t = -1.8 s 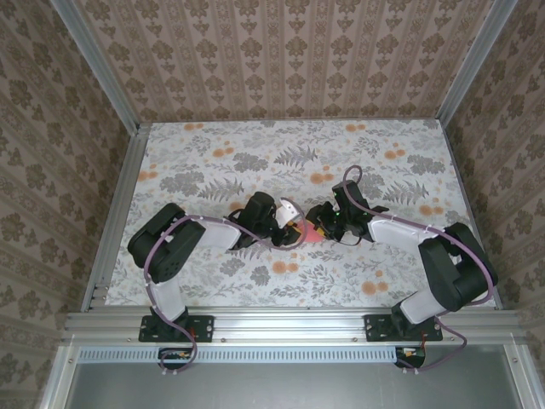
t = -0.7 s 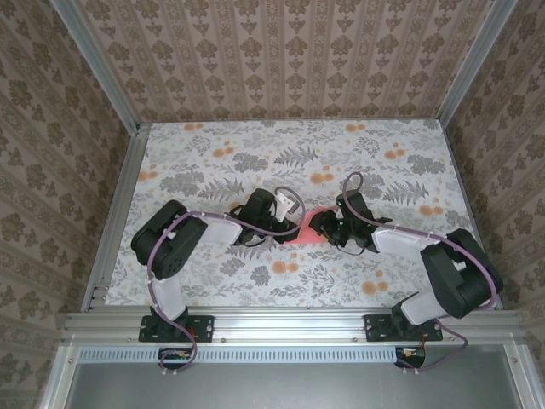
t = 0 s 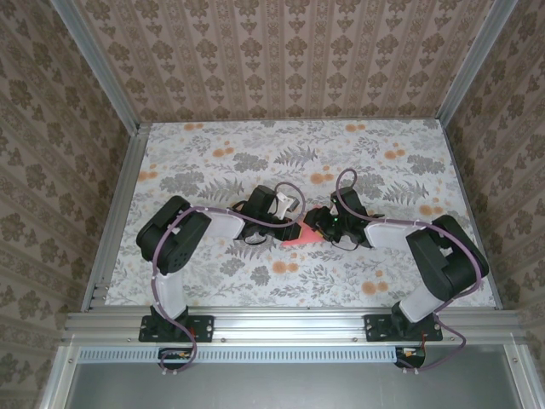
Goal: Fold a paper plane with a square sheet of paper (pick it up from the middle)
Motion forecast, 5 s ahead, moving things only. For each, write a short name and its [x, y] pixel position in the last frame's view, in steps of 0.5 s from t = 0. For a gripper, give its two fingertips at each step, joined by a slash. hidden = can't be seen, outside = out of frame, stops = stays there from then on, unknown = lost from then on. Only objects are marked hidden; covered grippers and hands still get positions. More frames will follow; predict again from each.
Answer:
robot's left gripper: [298, 231]/[301, 233] [295, 229]/[302, 231] [282, 228]/[291, 228] [283, 226]/[289, 226] [296, 224]/[298, 224] [300, 232]/[300, 232] [299, 232]/[299, 232] [295, 231]/[295, 231] [294, 226]/[295, 226] [299, 231]/[299, 231] [298, 234]/[299, 234]

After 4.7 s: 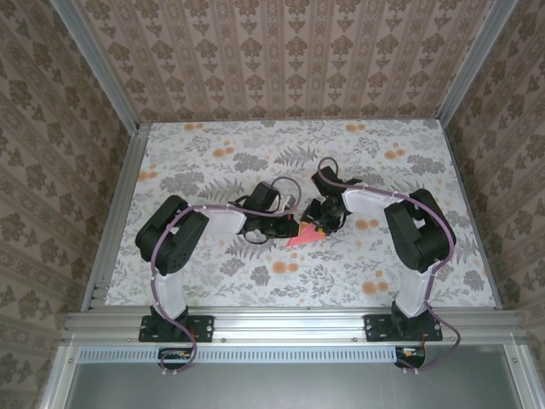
robot's right gripper: [307, 226]/[319, 233] [309, 227]/[319, 233] [309, 227]/[319, 233] [306, 223]/[318, 230] [311, 212]/[319, 216] [303, 226]/[304, 226] [303, 228]/[304, 229] [308, 216]/[310, 217] [305, 229]/[306, 230] [312, 224]/[313, 224] [317, 219]/[318, 219]

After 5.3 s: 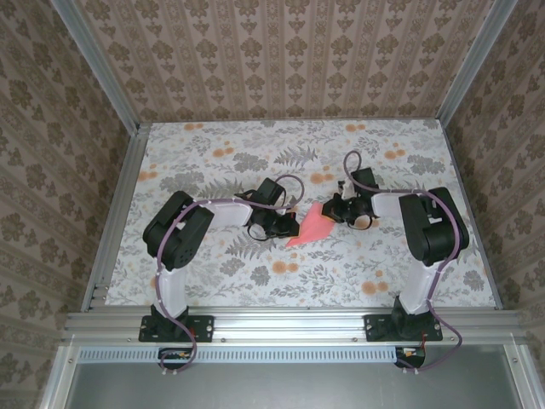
robot's right gripper: [321, 214]/[322, 214] [335, 201]/[337, 202] [313, 214]/[315, 215] [306, 223]/[308, 224] stops

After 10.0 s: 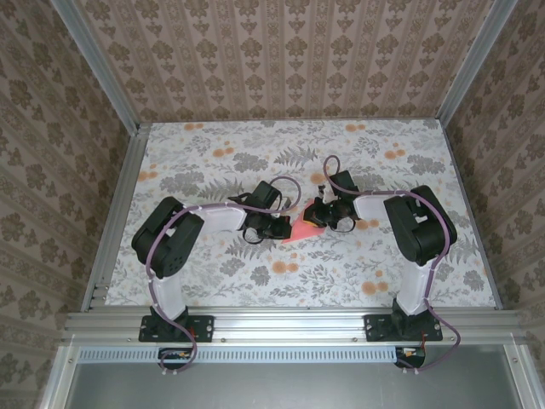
robot's left gripper: [288, 235]/[288, 235] [288, 235]/[288, 235] [287, 235]/[288, 235] [288, 235]/[288, 235] [288, 231]/[289, 231] [287, 234]/[287, 234] [286, 235]/[286, 235] [286, 235]/[286, 235] [284, 237]/[284, 237] [281, 217]/[290, 215] [271, 217]/[282, 214]
robot's right gripper: [303, 220]/[305, 221] [299, 214]/[304, 216] [295, 230]/[296, 230] [294, 229]/[295, 230] [293, 229]/[294, 229] [292, 228]/[293, 228] [295, 222]/[296, 222] [308, 207]/[309, 207] [328, 189]/[330, 190] [313, 210]/[322, 216] [300, 214]/[308, 221]

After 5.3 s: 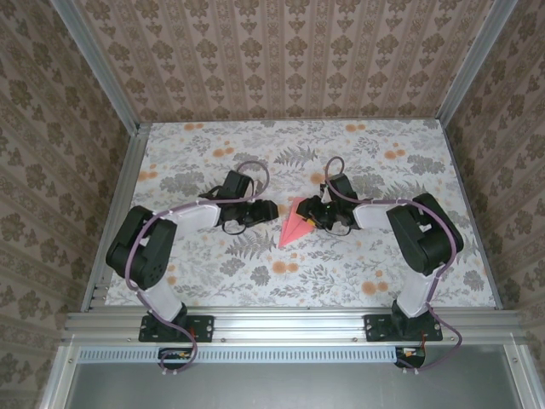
pink folded paper: [299, 222] [297, 220] [293, 211] [282, 173] [279, 165] [280, 163] [280, 163] [279, 164] [279, 166] [267, 180] [252, 197]
robot's left gripper: [265, 219]/[276, 215] [257, 220]/[271, 214] [246, 213]/[263, 202] [255, 188]/[266, 178] [260, 179]/[269, 172] [261, 181]/[270, 173] [267, 176]/[272, 172] [270, 174]/[273, 171] [271, 173]/[272, 173] [257, 180]/[257, 180] [244, 198]/[245, 199]
robot's right gripper: [296, 213]/[304, 219] [293, 210]/[299, 215] [290, 205]/[290, 205] [278, 167]/[278, 167] [278, 161]/[278, 161] [280, 159]/[280, 159] [279, 158]/[279, 159] [278, 160]/[278, 160] [279, 160]/[280, 163] [305, 163]/[314, 172] [321, 179]/[336, 188]

